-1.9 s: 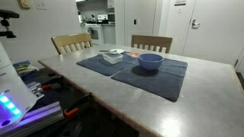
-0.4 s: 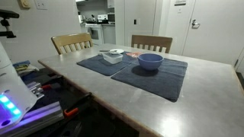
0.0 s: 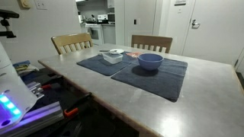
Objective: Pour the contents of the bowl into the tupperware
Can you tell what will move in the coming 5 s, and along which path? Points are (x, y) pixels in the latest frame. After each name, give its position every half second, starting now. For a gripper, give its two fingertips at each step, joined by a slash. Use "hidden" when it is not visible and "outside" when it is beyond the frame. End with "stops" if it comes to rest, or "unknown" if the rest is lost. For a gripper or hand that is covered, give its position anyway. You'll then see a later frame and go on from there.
gripper: outside outside outside/(92, 2) outside/(106, 1) outside/(106, 1) outside/(104, 1) (122, 1)/(107, 1) (126, 6)/(110, 4) (132, 8)/(115, 6) (140, 14)/(122, 12) (152, 28)/(136, 26)

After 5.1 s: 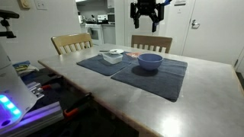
blue bowl: (151, 62) (151, 62) (151, 62) (151, 62) (151, 62) (151, 62) (151, 62) (150, 62) (149, 62) (148, 59) (146, 55)
gripper: (154, 31)/(138, 28) (155, 32)/(139, 29) (155, 41)/(140, 36) (159, 51)/(145, 46) (162, 62)/(149, 56) (165, 65)/(152, 59) (164, 69)/(152, 63) (161, 69)/(155, 66) (160, 66)/(158, 65) (159, 64)/(159, 64) (158, 61)/(158, 61)

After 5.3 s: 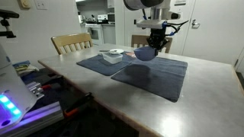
blue bowl: (146, 53) (140, 45) (135, 40) (133, 40) (131, 40) (124, 40) (118, 40) (113, 40) (111, 40) (108, 40) (106, 40)
gripper: (156, 56)/(156, 55) (151, 45)/(150, 45) (145, 41)/(144, 40) (143, 40)/(142, 40) (142, 41)/(141, 41) (131, 41)/(130, 41) (124, 41)/(123, 41) (119, 41)/(118, 41) (116, 41)/(115, 41) (112, 41)/(112, 41) (110, 40)/(110, 40)

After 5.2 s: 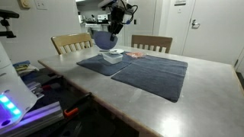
blue bowl: (106, 40) (109, 39) (109, 36) (108, 38) (106, 39) (105, 38) (105, 37) (107, 36) (108, 36) (108, 37) (107, 38)
gripper: (112, 41)/(112, 41) (117, 41)/(116, 41) (116, 38)/(116, 38) (115, 40)/(115, 40) (113, 41)/(113, 41) (112, 41)/(112, 41) (114, 39)/(113, 39) (116, 38)/(115, 38) stops

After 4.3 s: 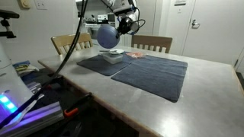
blue bowl: (108, 37) (107, 38) (108, 39) (109, 39) (110, 39) (112, 38) (113, 36) (112, 34) (111, 33) (112, 33) (115, 32)
brown snack pieces: hidden hidden hidden hidden hidden hidden hidden hidden hidden (112, 53) (114, 59)
gripper: (117, 38)/(116, 38) (116, 39)/(115, 39) (117, 38)/(116, 38) (118, 37)/(117, 37) (120, 36)/(119, 36) (122, 34)/(121, 34) (124, 31)/(123, 31) (123, 28)/(123, 28) (122, 28)/(121, 28) (123, 27)/(122, 28) (125, 25)/(124, 26)

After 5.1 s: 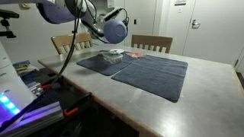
blue bowl: (115, 32) (115, 31) (116, 30) (119, 28) (120, 28) (121, 28) (127, 29) (134, 32) (139, 33) (143, 34) (146, 35)
gripper: (125, 25)/(125, 26) (126, 25)/(125, 25) (126, 24)/(126, 24) (130, 21)/(129, 22) (132, 23)/(132, 24) (132, 26)/(131, 27) (135, 28)/(135, 29) (142, 32)/(142, 32) stops

